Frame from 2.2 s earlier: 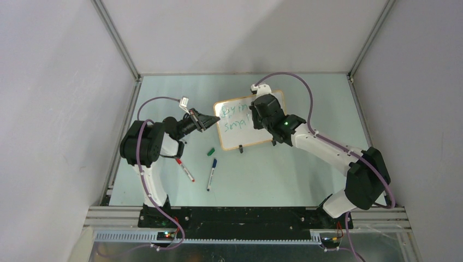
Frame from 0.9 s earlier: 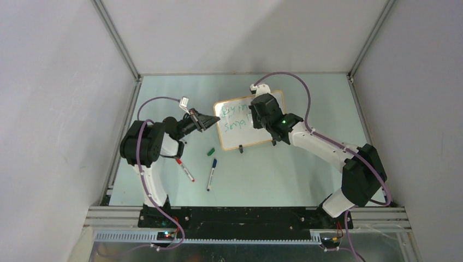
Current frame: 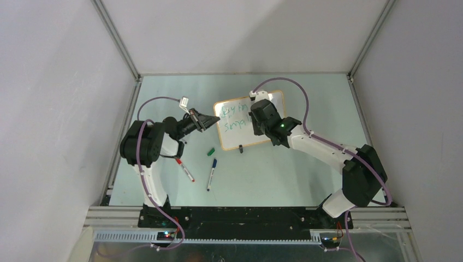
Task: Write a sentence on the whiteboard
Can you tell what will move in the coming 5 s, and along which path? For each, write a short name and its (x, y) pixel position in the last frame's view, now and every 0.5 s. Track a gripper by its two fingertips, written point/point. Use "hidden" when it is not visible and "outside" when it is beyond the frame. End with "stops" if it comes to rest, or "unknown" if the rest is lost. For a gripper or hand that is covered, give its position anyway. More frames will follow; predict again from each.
green marker: (254, 124) (259, 123) (265, 124) (266, 126) (265, 126) (264, 129) stops
robot's right gripper: (256, 125)/(258, 125) (258, 122)/(259, 122) (267, 127)/(268, 127) (265, 126)/(266, 125) (268, 127)/(269, 126) (263, 130)/(264, 130) stops

